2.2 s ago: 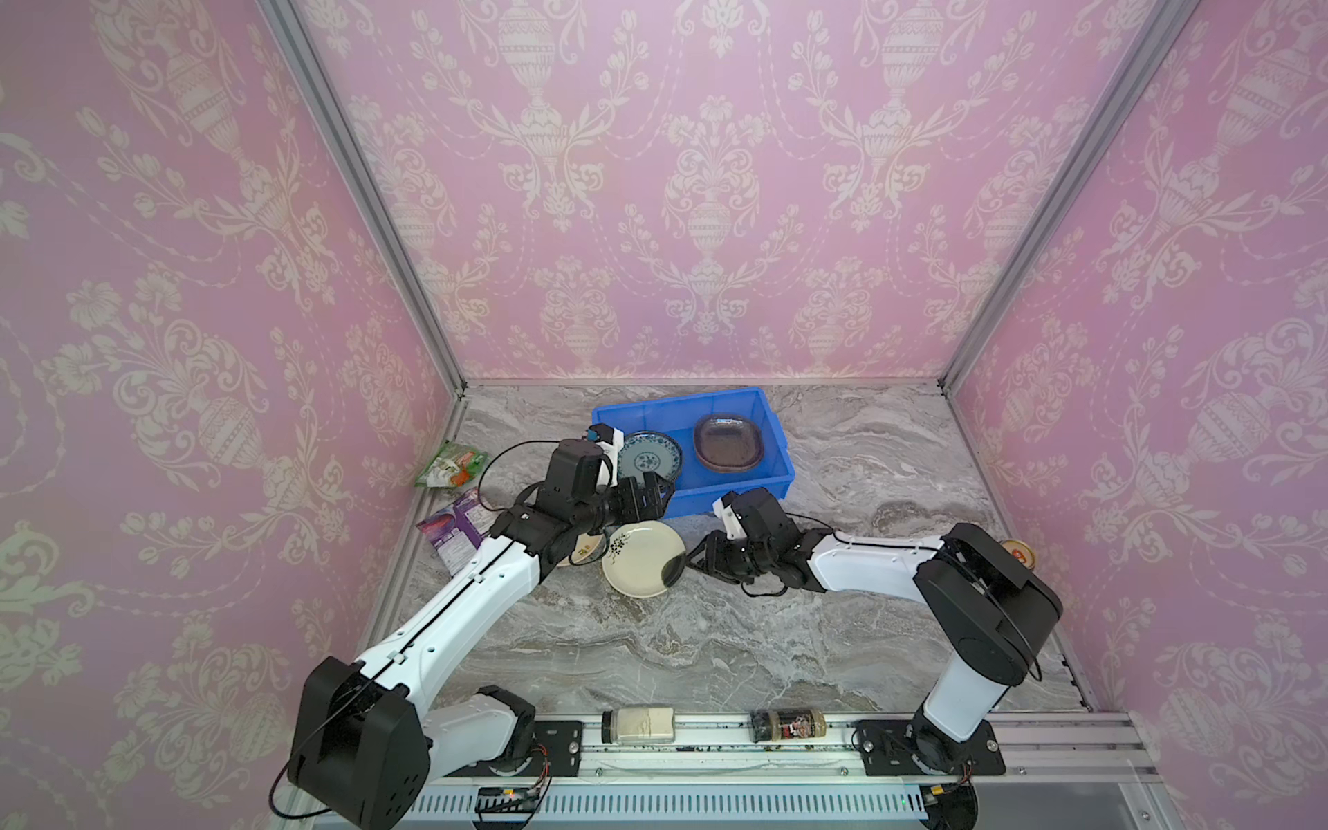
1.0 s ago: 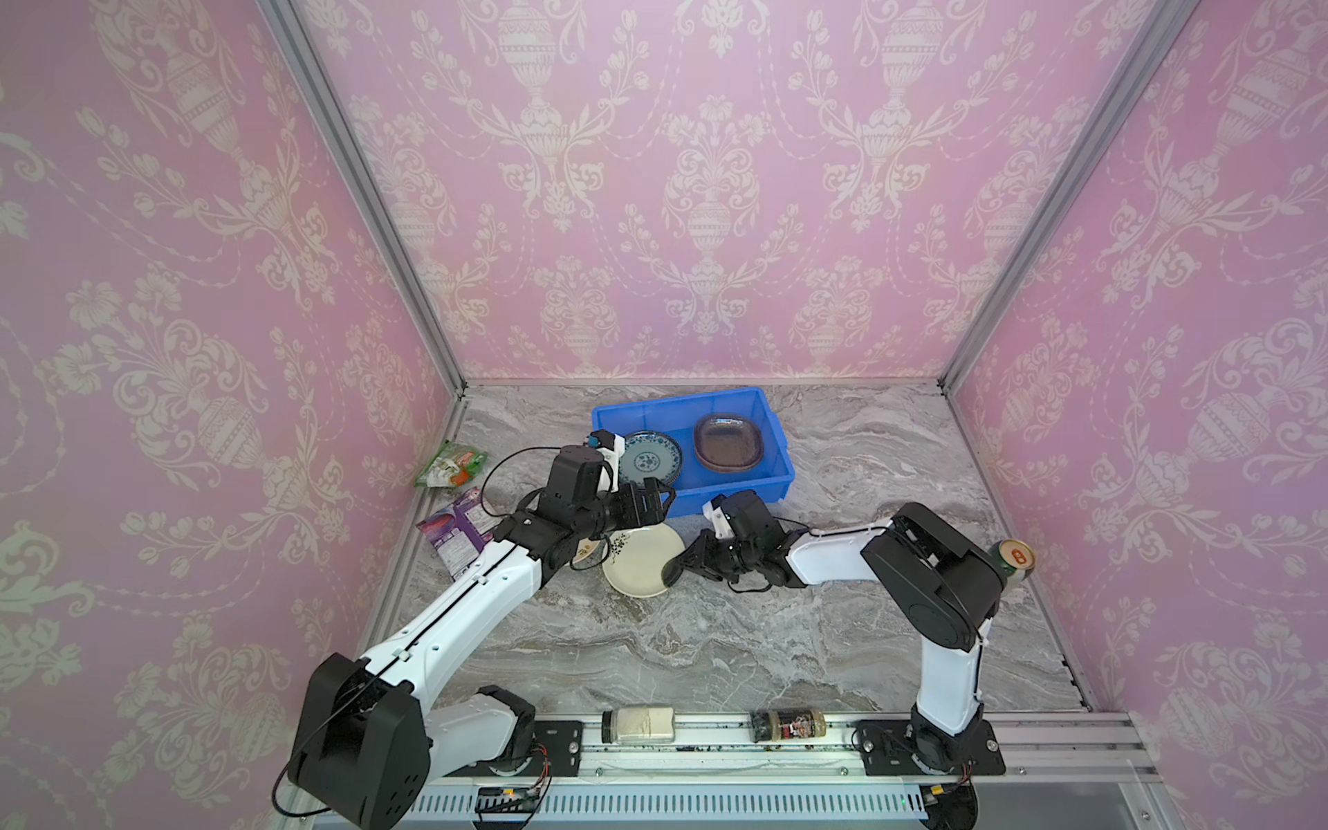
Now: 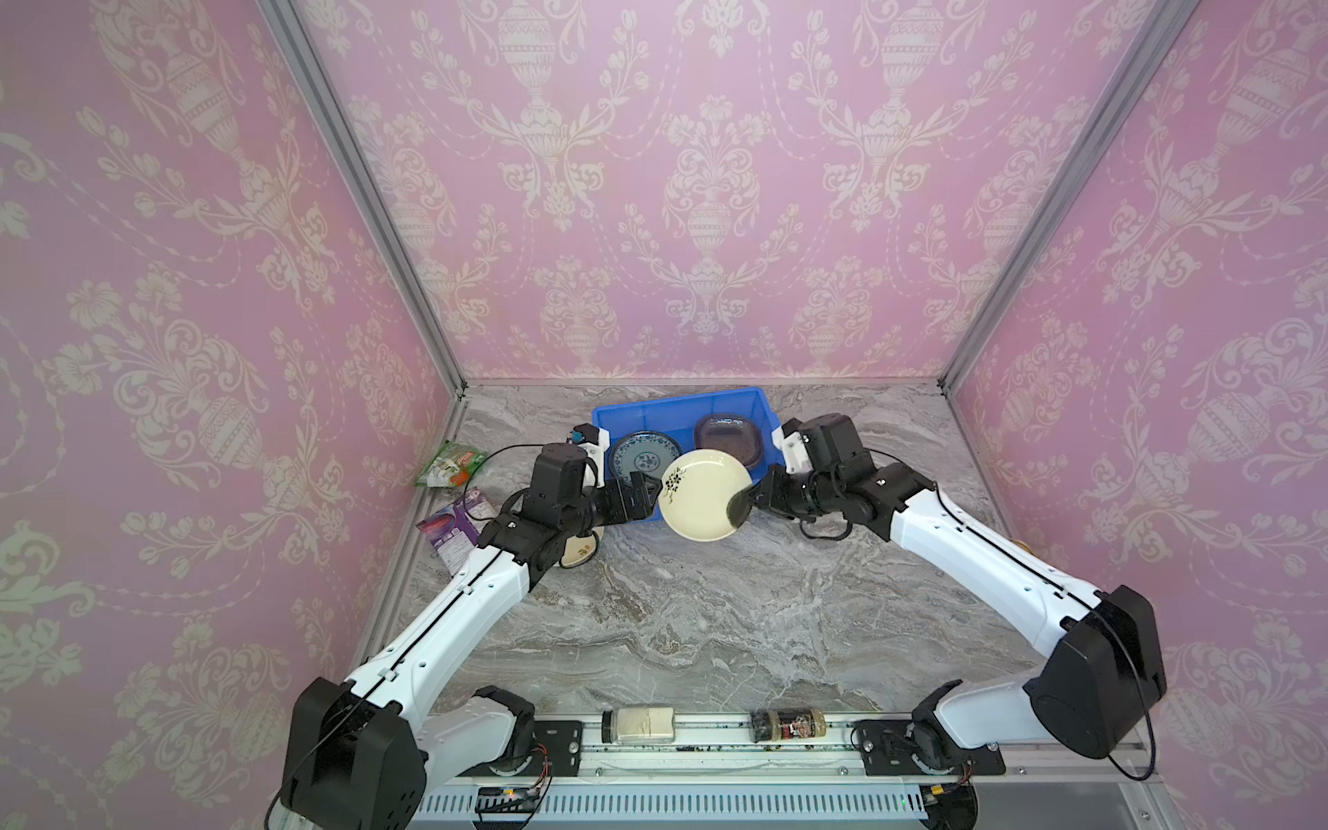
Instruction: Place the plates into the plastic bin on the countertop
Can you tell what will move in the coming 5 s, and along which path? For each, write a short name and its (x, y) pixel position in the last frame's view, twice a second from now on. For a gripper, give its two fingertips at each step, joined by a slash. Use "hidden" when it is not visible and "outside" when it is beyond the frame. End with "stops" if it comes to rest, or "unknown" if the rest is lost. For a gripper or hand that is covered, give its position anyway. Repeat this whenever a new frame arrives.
cream plate with dark patch: (705, 494) (671, 458) (652, 449) (646, 455) stops
robot's left gripper: (615, 493)/(660, 485) (599, 482)/(643, 472) (597, 489)/(640, 479) (595, 489)/(638, 478) (595, 489)/(638, 478) (595, 493)/(638, 481) (589, 503)/(632, 490) (554, 545)/(589, 525) (538, 579)/(564, 551) (542, 575)/(560, 552) (544, 569)/(556, 554)
robot's right gripper: (745, 497)/(746, 497) (700, 440)/(701, 441) (681, 445)/(682, 445) (673, 449)/(682, 453) (673, 446)/(685, 451) (672, 450)/(685, 454) (669, 456)/(680, 459) (664, 419)/(674, 423) stops

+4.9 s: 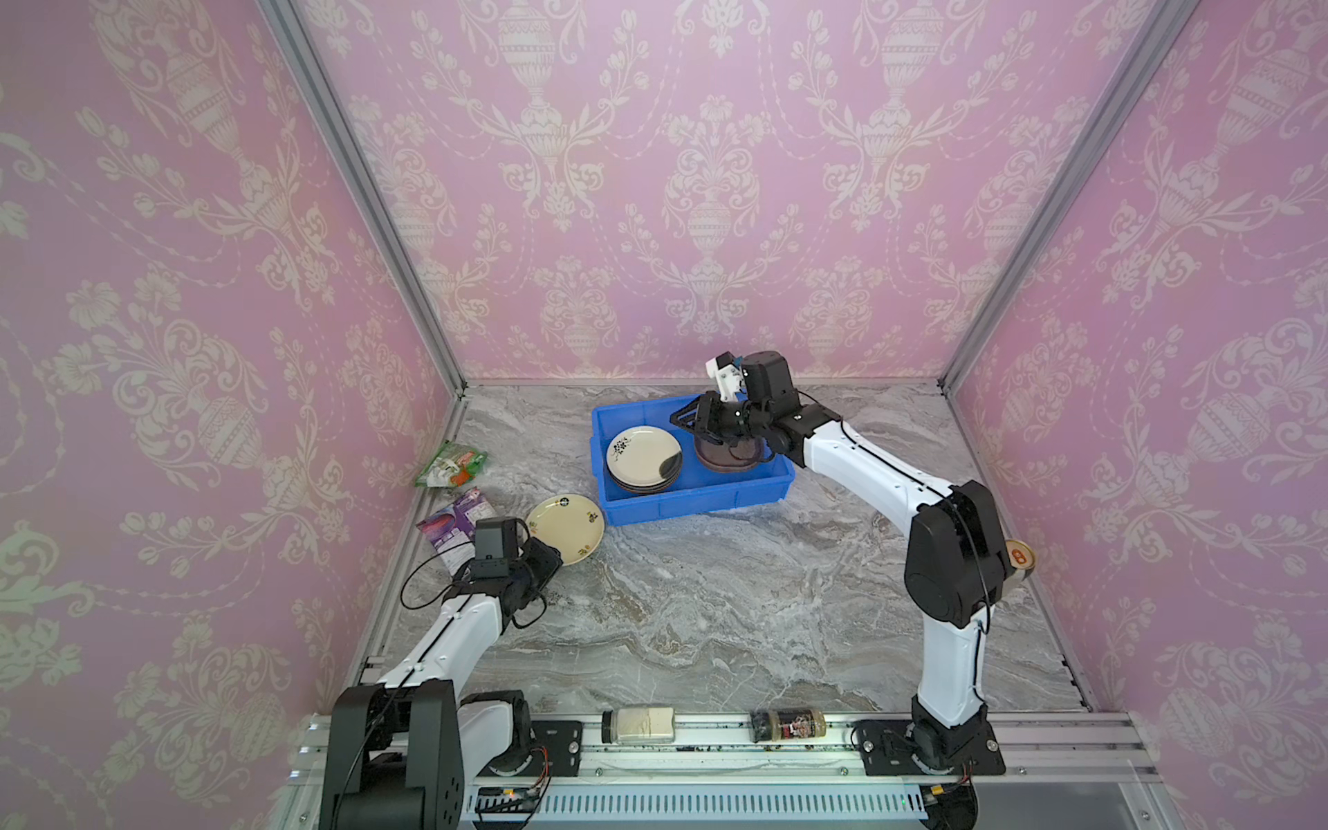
yellow patterned plate: (564, 529) (565, 529) (566, 529) (562, 527) (552, 522) (578, 491) (609, 470) (639, 454) stops
robot's left gripper: (544, 570)/(558, 553) (543, 569)/(551, 558) (542, 563)/(547, 556) (539, 554)/(541, 552) (510, 544)/(512, 542) (541, 510)/(543, 509) (582, 500)/(583, 499) (584, 505)/(601, 487) (567, 505)/(598, 481) stops
robot's right gripper: (672, 417)/(680, 421) (673, 419)/(681, 423) (675, 426)/(682, 430) (677, 438)/(683, 442) (674, 448)/(682, 452) (652, 471)/(663, 473) (654, 480)/(664, 482) (672, 464)/(672, 465) (681, 441)/(681, 442) (673, 452)/(675, 453) (684, 434)/(698, 441)

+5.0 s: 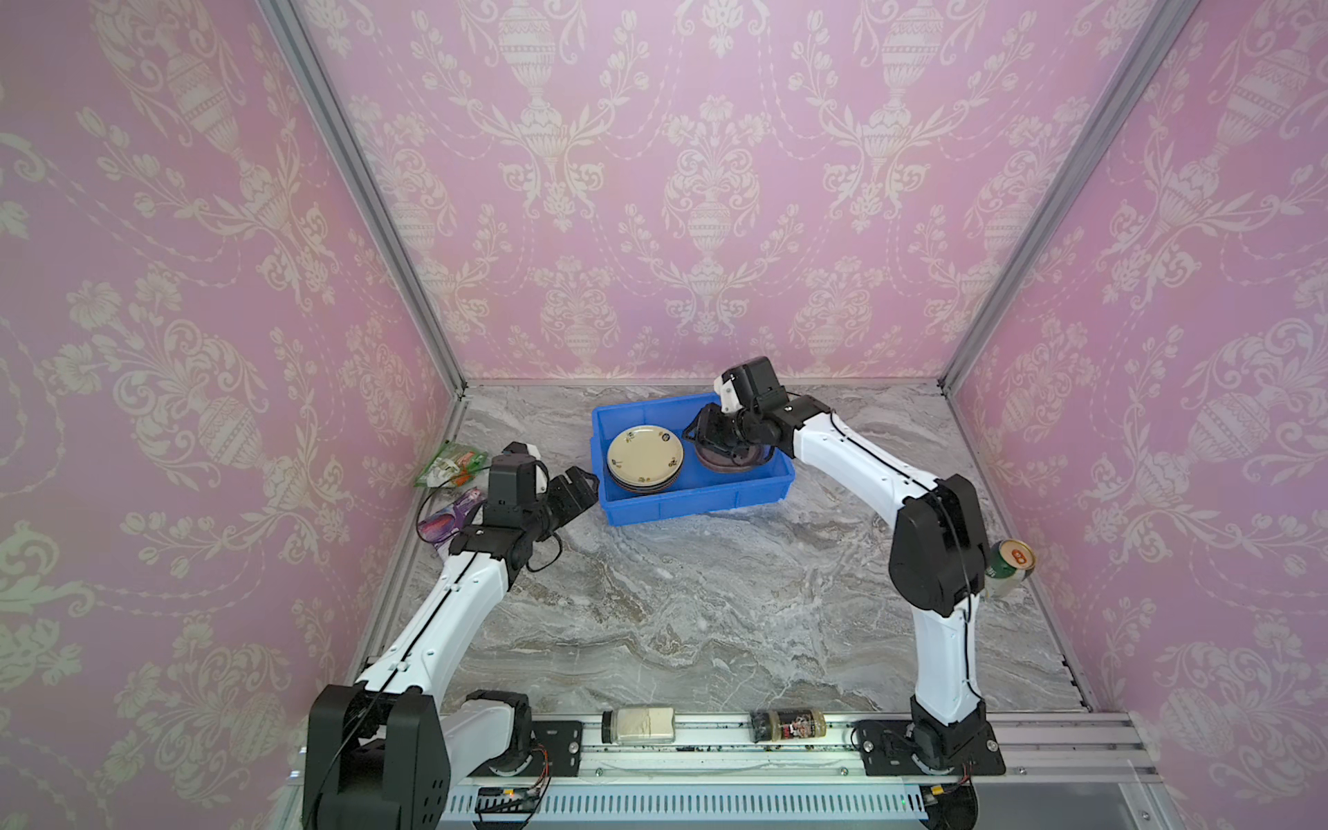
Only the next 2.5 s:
robot's left gripper: (563, 504)/(597, 480) (549, 480)/(592, 456) (503, 475)/(559, 468) (496, 516)/(545, 506) (497, 505)/(547, 496) (499, 504)/(549, 496)
robot's right gripper: (684, 434)/(698, 441) (755, 446)/(802, 446) (851, 483)/(908, 489) (865, 499)/(919, 508) (849, 496)/(898, 500) (845, 490)/(894, 492)

